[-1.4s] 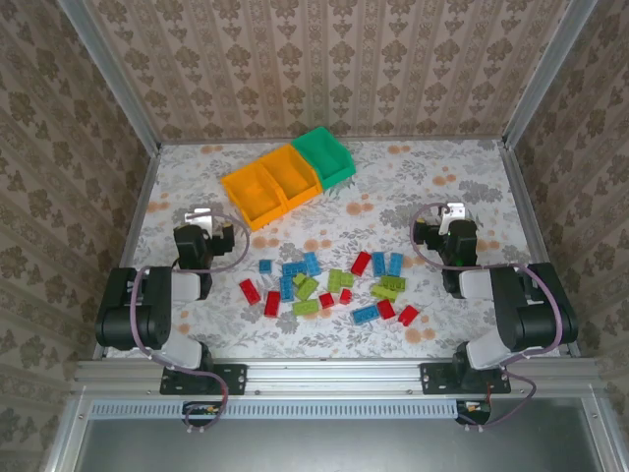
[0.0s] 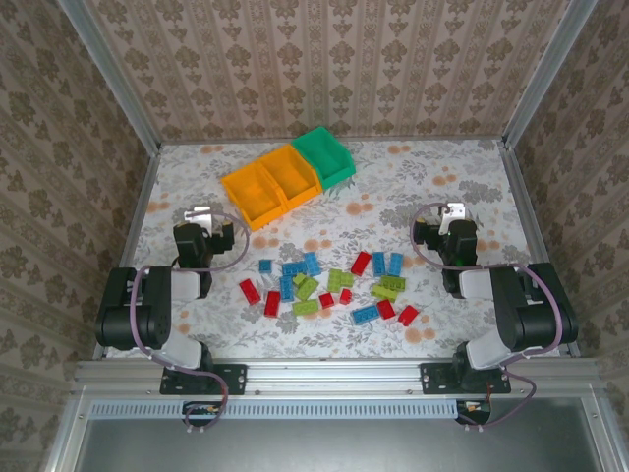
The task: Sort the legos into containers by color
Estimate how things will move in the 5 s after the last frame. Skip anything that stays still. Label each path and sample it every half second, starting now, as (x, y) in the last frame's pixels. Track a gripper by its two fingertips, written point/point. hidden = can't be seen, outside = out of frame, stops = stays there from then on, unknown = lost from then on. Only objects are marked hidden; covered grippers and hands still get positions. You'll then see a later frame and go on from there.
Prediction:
yellow bin: (254, 195) (254, 195) (254, 195) (254, 195) (254, 195) (258, 195) (263, 201) (269, 208) (275, 210) (280, 212) (284, 213)
yellow bin: (289, 176) (289, 176) (289, 176) (289, 176) (289, 176) (294, 178) (303, 191) (311, 202) (318, 205) (323, 207) (327, 208)
green bin: (323, 157) (323, 157) (323, 157) (323, 157) (323, 157) (329, 161) (342, 180) (355, 196) (361, 199) (367, 201) (371, 202)
long blue brick: (395, 265) (395, 265) (395, 265) (395, 265) (395, 265) (395, 265) (395, 265) (395, 265) (395, 265) (400, 266) (404, 255)
robot's left gripper: (189, 225)/(223, 224) (168, 207)/(204, 198) (192, 216)/(224, 203) (218, 212)/(240, 204) (231, 208)/(243, 204) (239, 207)/(246, 205) (243, 210)/(248, 210) (246, 214)/(251, 213) (252, 217)/(258, 216) (256, 219)/(262, 218) (262, 221)/(268, 221)
robot's right gripper: (421, 220)/(455, 220) (424, 191)/(457, 193) (399, 224)/(427, 228) (394, 240)/(423, 244) (393, 247)/(423, 252) (385, 257)/(413, 258) (391, 260)/(419, 263) (392, 257)/(417, 263) (389, 258)/(411, 263) (397, 260)/(410, 264) (402, 249)/(412, 252)

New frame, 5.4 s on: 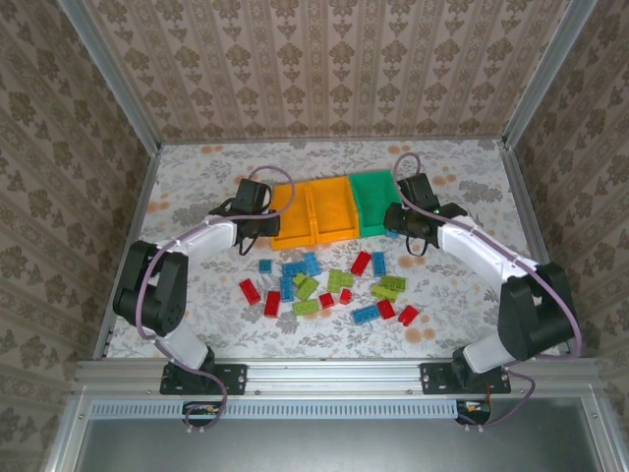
yellow bin: (291, 215) (301, 219) stops
yellow bin: (333, 209) (345, 216) stops
green bin: (375, 203) (390, 213) stops
long blue brick: (393, 226) (388, 206) hidden hidden hidden (391, 214) hidden hidden (391, 214) stops
long blue brick: (378, 264) (378, 264) (378, 264) (378, 264) hidden hidden hidden hidden (382, 217) stops
robot's left gripper: (268, 223)/(274, 224) (277, 227)/(284, 227) stops
robot's right gripper: (391, 219)/(400, 222) (384, 200)/(393, 202) (380, 202)/(406, 206) (377, 262)/(403, 262) (371, 270)/(392, 268) (375, 260)/(386, 260) (386, 219)/(397, 220) (381, 217)/(405, 219) (362, 252)/(386, 258) (355, 261)/(378, 267) (361, 265)/(369, 267)

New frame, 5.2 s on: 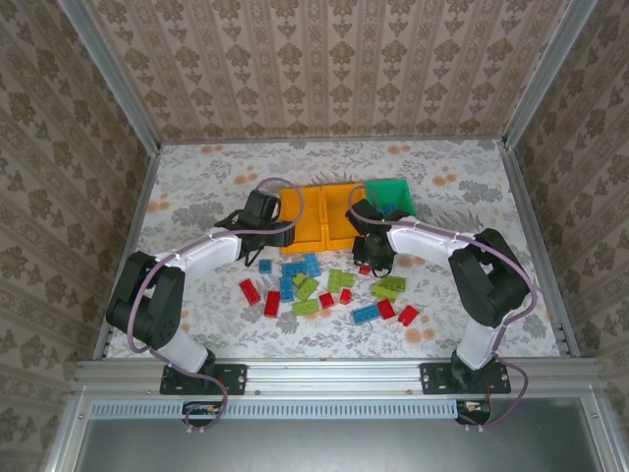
long red brick: (365, 264) (352, 235) (347, 218) (352, 219) stops
lime green brick: (383, 292) (383, 292) (383, 292) (383, 292) (383, 292) (383, 293) (380, 290) (362, 271) (329, 241) (304, 223) (301, 225)
lime green brick: (392, 283) (392, 283) (392, 283) (392, 283) (392, 283) hidden hidden (399, 273) stops
robot's left gripper: (263, 229)/(287, 231) (264, 229)/(288, 232) (265, 230)/(292, 233) (261, 229)/(291, 232) (260, 231)/(290, 234) (259, 231)/(290, 234) (260, 231)/(290, 235) (259, 231)/(289, 235) (246, 232)/(280, 234) (243, 240)/(277, 240) (248, 263)/(276, 262)
robot's right gripper: (362, 263)/(370, 264) (337, 213)/(344, 214) (338, 216)/(355, 217) (349, 242)/(374, 236) (369, 287)/(386, 272) (374, 299)/(384, 287) (377, 296)/(383, 289) (357, 262)/(363, 258) (308, 218)/(315, 218) (301, 214)/(316, 215) (308, 202)/(328, 204)

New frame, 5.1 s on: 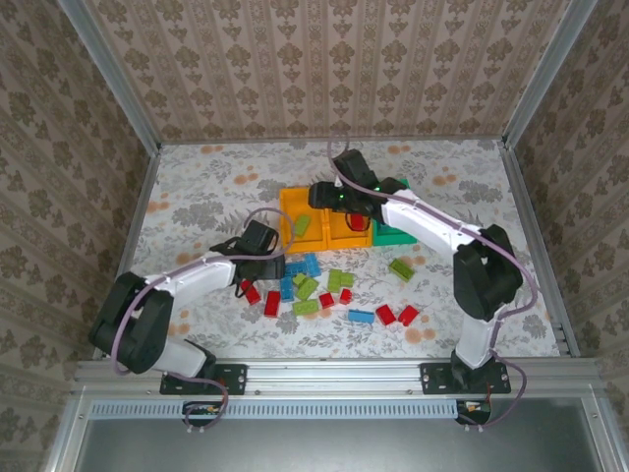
lime green brick: (401, 269) (401, 269) (401, 269) (401, 269) (401, 269) (401, 269) (401, 269) (401, 270) (382, 258) (337, 224) (315, 211)
robot's left gripper: (250, 266)/(276, 266) (258, 268)/(275, 267) (260, 266)/(270, 266) (260, 253)/(270, 252) (334, 202)/(343, 203) (390, 198)/(397, 200) (387, 198)/(405, 201) (368, 198)/(390, 201) (330, 198)/(356, 199) (267, 206)/(297, 201) (243, 226)/(274, 218)
robot's right gripper: (314, 198)/(336, 200) (367, 204)/(391, 210) (396, 212)/(423, 219) (414, 221)/(438, 226) (413, 234)/(436, 240) (410, 256)/(433, 264) (391, 270)/(416, 273) (386, 272)/(413, 265) (393, 277)/(406, 270) (349, 239)/(357, 237) (302, 211)/(311, 213)

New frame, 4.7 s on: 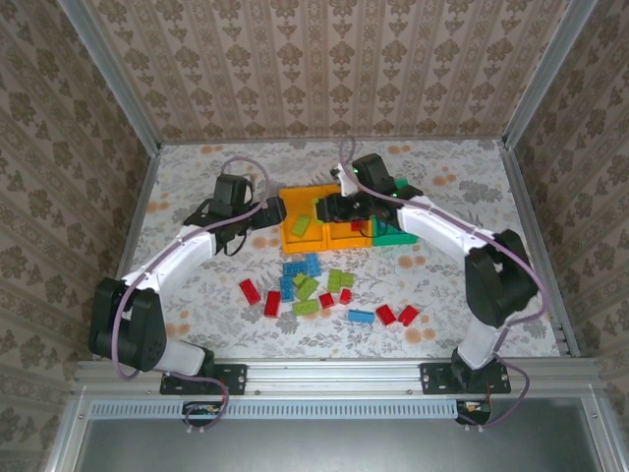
lime green brick: (318, 210) (312, 212) (306, 213) (302, 214) (302, 214) (302, 214) (302, 214) (302, 214) (302, 214) hidden hidden
long red brick: (250, 291) (250, 291) (250, 291) (250, 291) (251, 291) hidden hidden (345, 208) (345, 227) stops
red brick: (408, 315) (408, 315) (408, 315) (408, 315) (408, 315) (408, 315) (408, 315) (408, 315) (408, 316) (402, 299) (382, 266)
robot's left gripper: (248, 216)/(279, 209) (239, 232)/(270, 224) (230, 272)/(263, 262) (233, 295)/(261, 284) (245, 291)/(259, 286) (253, 267)/(263, 264) (324, 195)/(334, 196) (343, 202)/(354, 204) (339, 205)/(362, 209) (313, 206)/(345, 213) (278, 230)/(312, 235)
robot's right gripper: (316, 214)/(323, 213) (301, 207)/(314, 211) (302, 207)/(319, 210) (345, 207)/(370, 209) (394, 251)/(421, 258) (414, 290)/(440, 304) (414, 304)/(435, 320) (404, 304)/(424, 320) (404, 309)/(418, 319) (397, 290)/(406, 296) (349, 223)/(358, 226)

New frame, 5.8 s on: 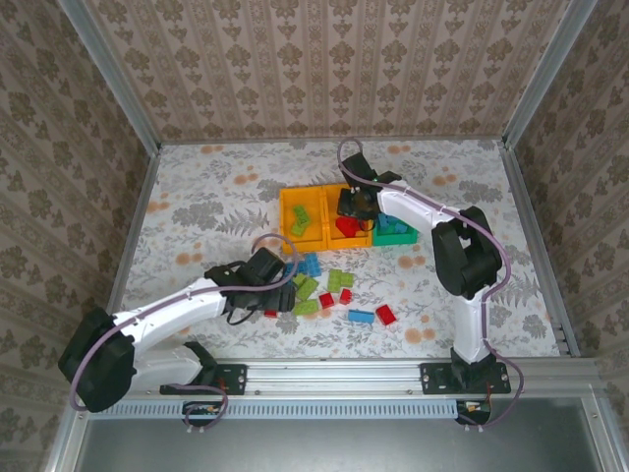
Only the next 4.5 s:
long red brick: (271, 304) hidden hidden hidden hidden hidden hidden (343, 224) stops
robot's left gripper: (255, 295)/(286, 298) (258, 305)/(283, 307) (264, 306)/(276, 307) (256, 297)/(267, 297) (298, 231)/(308, 232) (344, 208)/(353, 210) (341, 207)/(354, 209) (333, 208)/(353, 211) (328, 213)/(349, 216) (325, 213)/(347, 216)
robot's right gripper: (345, 210)/(355, 212) (340, 209)/(357, 212) (336, 202)/(360, 207) (357, 197)/(384, 204) (386, 238)/(414, 247) (399, 275)/(425, 290) (392, 301)/(417, 316) (381, 311)/(407, 317) (377, 316)/(402, 315) (377, 318)/(398, 314)

